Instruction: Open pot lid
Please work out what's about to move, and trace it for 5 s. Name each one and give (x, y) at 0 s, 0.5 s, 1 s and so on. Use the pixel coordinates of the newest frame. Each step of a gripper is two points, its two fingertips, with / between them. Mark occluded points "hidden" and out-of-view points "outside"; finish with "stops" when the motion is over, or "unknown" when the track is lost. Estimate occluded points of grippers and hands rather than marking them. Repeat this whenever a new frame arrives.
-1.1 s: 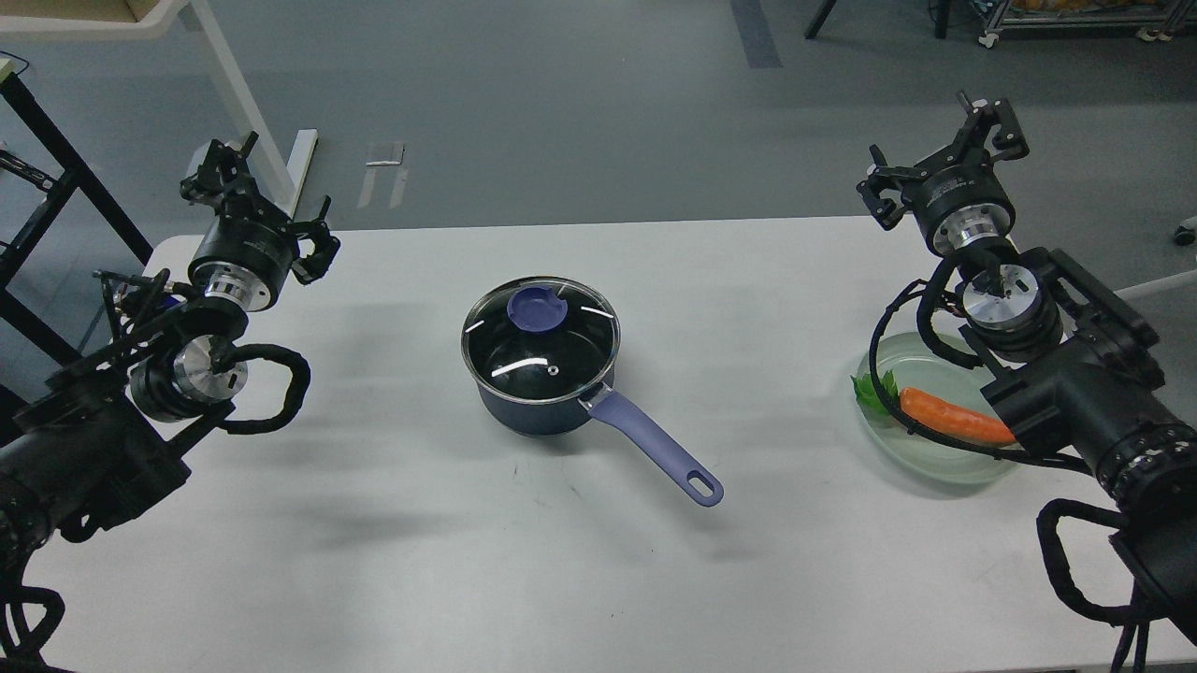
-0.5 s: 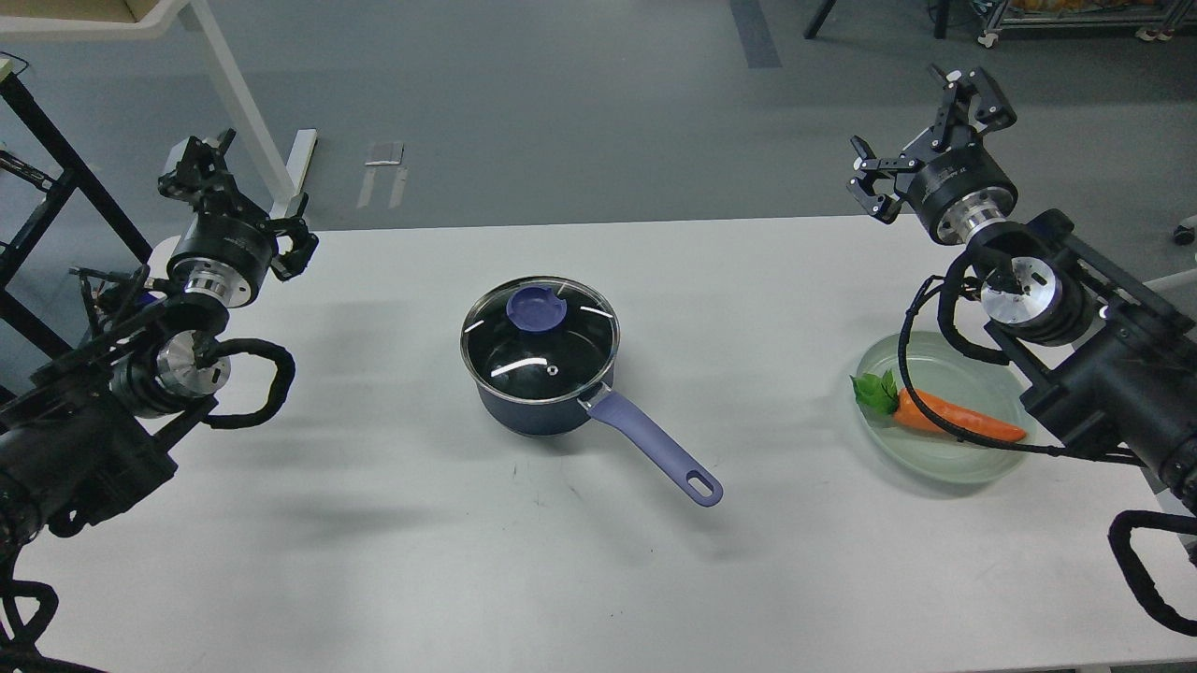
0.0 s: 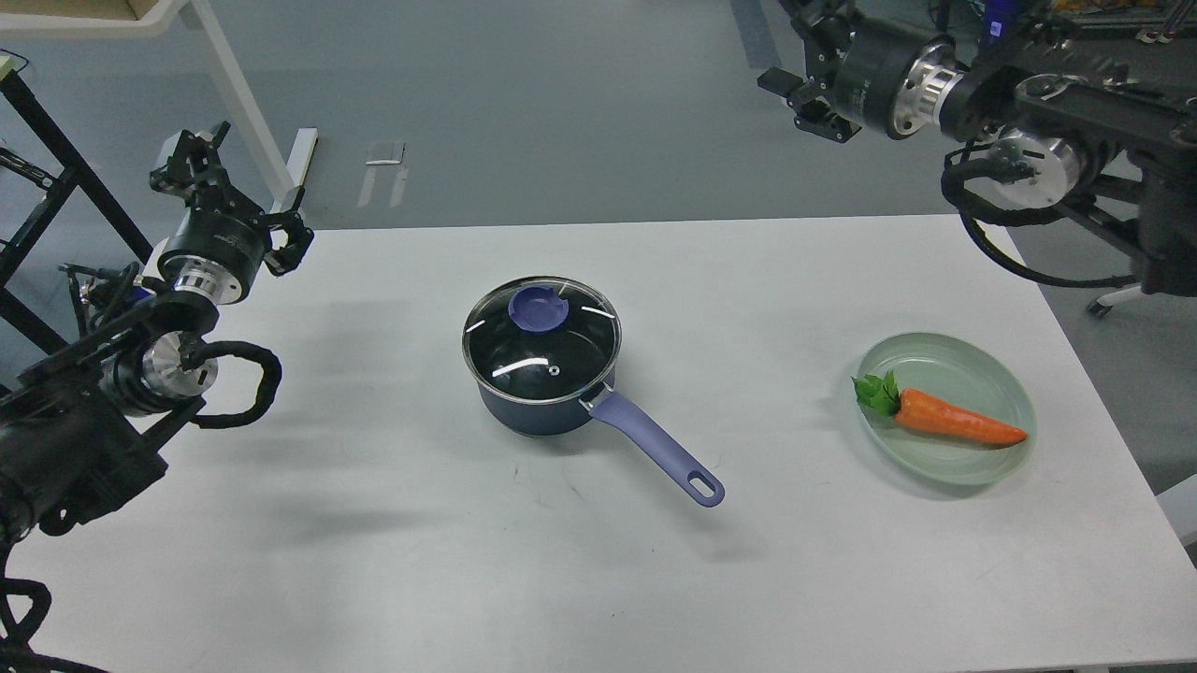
glass pot lid with blue knob: (541, 336) (541, 336) (541, 336) (545, 334) (548, 333) (544, 336) (539, 339) (536, 341) (535, 342) (426, 278) (232, 337)
robot's left gripper: (227, 129)/(296, 188) (216, 126)/(284, 187) (215, 117)/(285, 177) (221, 102)/(289, 166) (336, 64)/(361, 138) (588, 225)/(539, 201) (586, 331)/(547, 274) (578, 344)/(541, 289) (568, 332)/(551, 308) (442, 232)/(419, 211) (251, 312)/(220, 296)
robot's right gripper: outside/(766, 70) (546, 287)/(620, 272) (619, 442)/(674, 408) (650, 452)/(672, 439) (654, 450)/(667, 442) (640, 452)/(653, 445) stops

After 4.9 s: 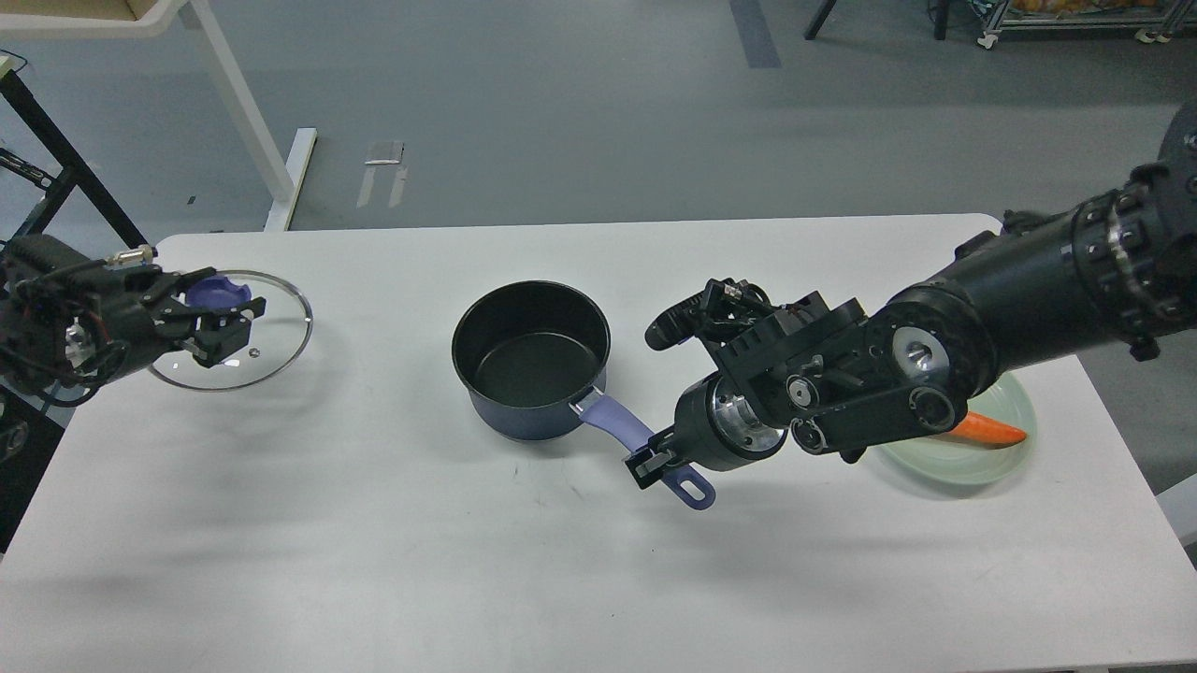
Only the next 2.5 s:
glass pot lid with blue knob: (228, 329) (252, 379) stops
robot's left gripper: (250, 304)/(220, 287) (283, 358)/(237, 335) (276, 335)/(211, 316) (233, 225)/(168, 233) (152, 100)/(141, 164) (203, 53)/(250, 127)
robot's right gripper: (635, 460)/(649, 452) (636, 460)/(650, 452) (630, 464)/(656, 450) (613, 449)/(680, 416) (605, 178)/(669, 208) (852, 4)/(813, 94)

